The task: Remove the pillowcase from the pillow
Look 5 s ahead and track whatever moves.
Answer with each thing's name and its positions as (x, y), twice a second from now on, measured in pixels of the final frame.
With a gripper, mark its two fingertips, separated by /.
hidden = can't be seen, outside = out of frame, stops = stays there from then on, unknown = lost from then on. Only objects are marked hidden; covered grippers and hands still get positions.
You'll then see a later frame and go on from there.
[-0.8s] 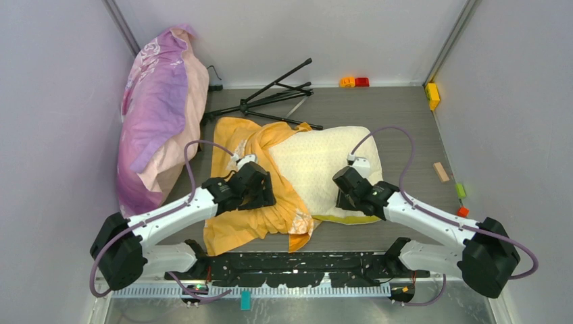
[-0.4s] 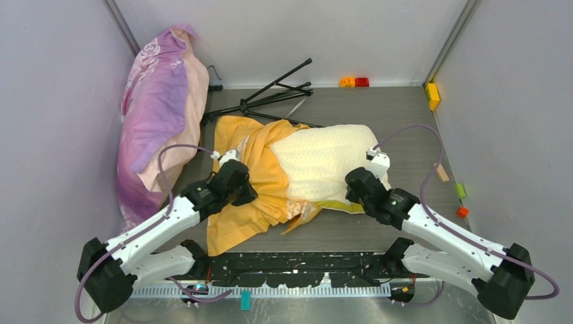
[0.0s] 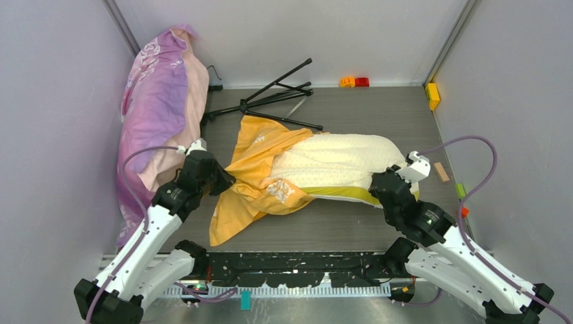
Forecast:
orange pillowcase: (261, 177) (261, 183) (249, 185) (235, 196) (231, 196) (235, 174) (251, 150) (269, 126) stops
cream pillow with yellow trim: (335, 168) (338, 171) (335, 172) (365, 215) (335, 213) (352, 167) (361, 150) (367, 139) (367, 139) stops
robot's left gripper: (231, 179)/(232, 178) (223, 174)/(224, 174) (215, 174)/(216, 174) (170, 170)/(172, 169) (197, 167)/(198, 167) (217, 136)/(218, 136) (239, 56)/(258, 49) (227, 113)/(254, 110) (224, 162)/(250, 165) (199, 166)/(224, 166) (199, 160)/(222, 159)
robot's right gripper: (378, 175)/(378, 175) (393, 174)/(393, 174) (382, 171)/(382, 171) (424, 174)/(424, 174) (376, 172)/(376, 172) (388, 124)/(388, 124) (386, 61)/(413, 72) (383, 123)/(407, 130) (378, 149)/(402, 155) (380, 158)/(401, 164) (383, 149)/(403, 156)

